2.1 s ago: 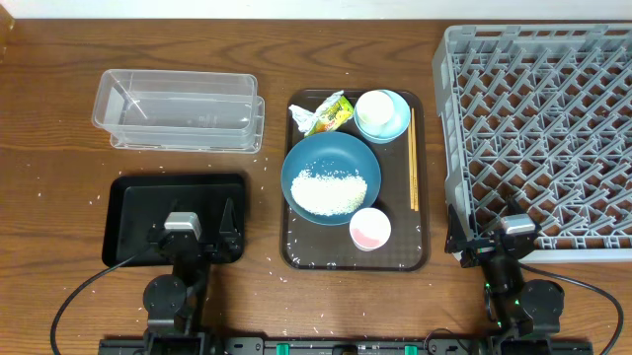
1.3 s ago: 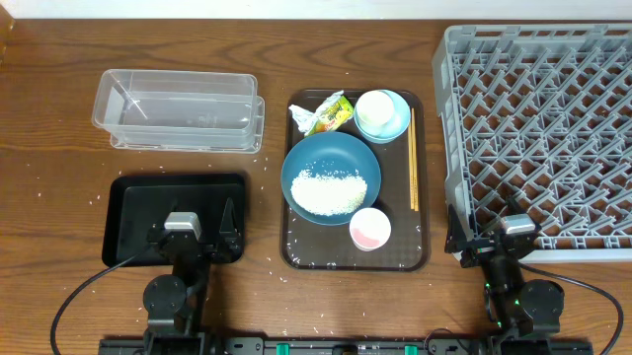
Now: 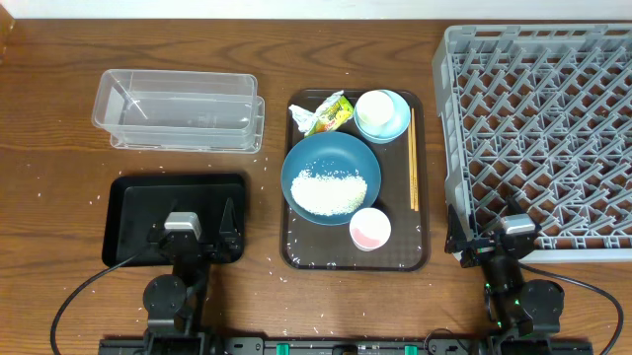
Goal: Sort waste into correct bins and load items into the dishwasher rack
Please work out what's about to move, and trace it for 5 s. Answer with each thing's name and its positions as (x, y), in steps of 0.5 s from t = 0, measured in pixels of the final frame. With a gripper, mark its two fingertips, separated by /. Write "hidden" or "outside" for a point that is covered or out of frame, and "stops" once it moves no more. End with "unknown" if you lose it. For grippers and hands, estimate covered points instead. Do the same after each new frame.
robot's left gripper: (180, 203)/(230, 201) (180, 203)/(230, 201) (188, 199)/(236, 201) (209, 185)/(255, 210) (199, 182)/(244, 193) (130, 214)/(171, 187) (129, 236)/(169, 204) stops
robot's right gripper: (451, 205)/(504, 197) (451, 205)/(504, 197) (451, 205)/(504, 197) (451, 205)/(504, 197) (451, 205)/(504, 197) (451, 205)/(504, 197) (452, 203)/(506, 195) (457, 201)/(514, 183) (455, 192)/(512, 163) (393, 98)/(429, 72) (339, 97)/(380, 92)

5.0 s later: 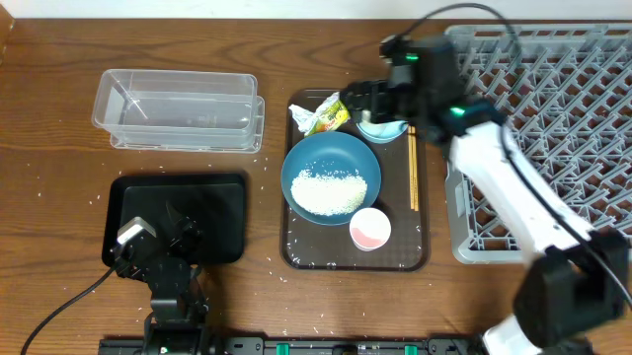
white cup: (375, 110) (375, 110) (375, 110) (375, 110) (375, 112) (375, 113) (376, 113) (382, 103) (442, 84) (570, 76) (592, 87)
robot's right gripper: (339, 97)/(380, 92) (328, 79)/(375, 71) (338, 97)/(366, 94) (348, 109)/(367, 107) (351, 112)/(365, 111) (354, 107)/(360, 107) (357, 112)/(362, 111) (361, 110)/(361, 110) (454, 38)/(454, 38) (596, 51)/(596, 51) (618, 74)/(618, 74)

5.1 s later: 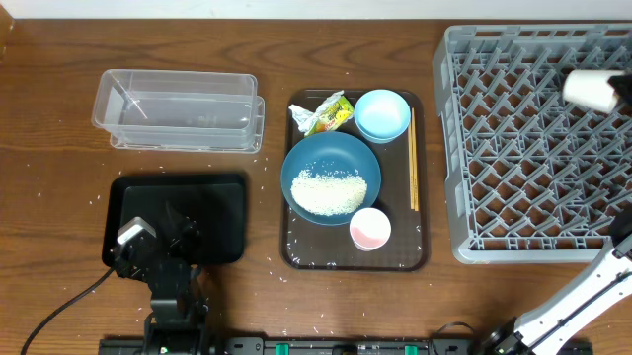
white cup: (591, 90) (571, 112) (581, 121) (584, 131) (587, 141) (588, 147) stops
robot's right gripper: (611, 80)/(611, 80) (598, 106)/(598, 106) (608, 120)/(608, 122) outside (629, 105)/outside (598, 127)/(598, 127) (608, 149)/(608, 149) (585, 110)/(588, 113) (401, 130)/(428, 128) (329, 203)/(357, 188) (345, 225)/(365, 216)

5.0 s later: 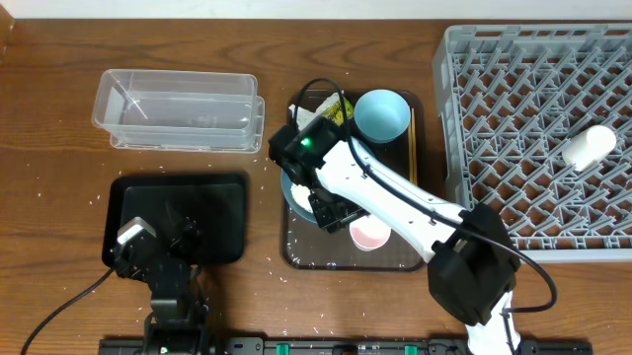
pink cup: (370, 229) (370, 229) (370, 225) (387, 178) (540, 62) (623, 63) (622, 74) (622, 90) (622, 107) (622, 125) (622, 125)
robot's right gripper: (345, 225)/(365, 216) (341, 232)/(357, 226) (350, 241)/(359, 237) (372, 171)/(372, 171) (541, 45)/(541, 45) outside outside outside outside outside (499, 42)/(513, 52)

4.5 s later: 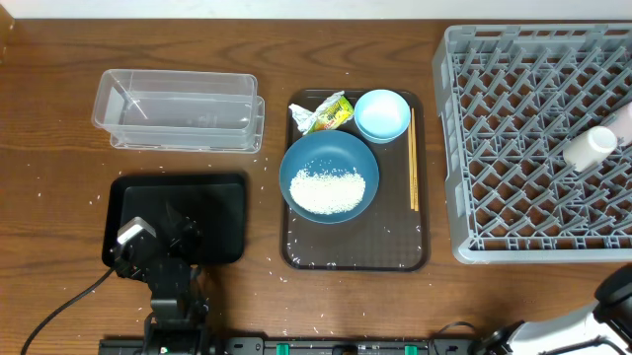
light blue bowl: (382, 116) (382, 116) (382, 116) (382, 117) (382, 118) (381, 113) (476, 51) (524, 38) (554, 41) (569, 54) (584, 66)
robot's right gripper: outside (499, 42)/(513, 52) (374, 76)/(395, 76) (344, 105)/(361, 102) (351, 118)/(361, 116) (356, 115)/(356, 115) (456, 17)/(456, 17) (558, 11)/(558, 11) (564, 24)/(564, 24) (588, 37)/(588, 37) (598, 53)/(598, 57)

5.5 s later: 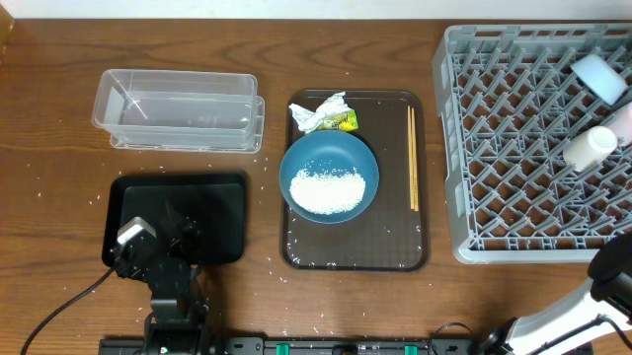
light blue bowl: (598, 79) (597, 78) (595, 77) (596, 77) (596, 77) (593, 81) (588, 88) stops
robot's right gripper: outside outside (625, 58)/outside (591, 66)/(591, 66) outside (618, 67)/(618, 67) (622, 45)/(630, 53) (485, 25)/(509, 39) (406, 108)/(423, 108) (401, 141)/(410, 141) (397, 142)/(410, 141)

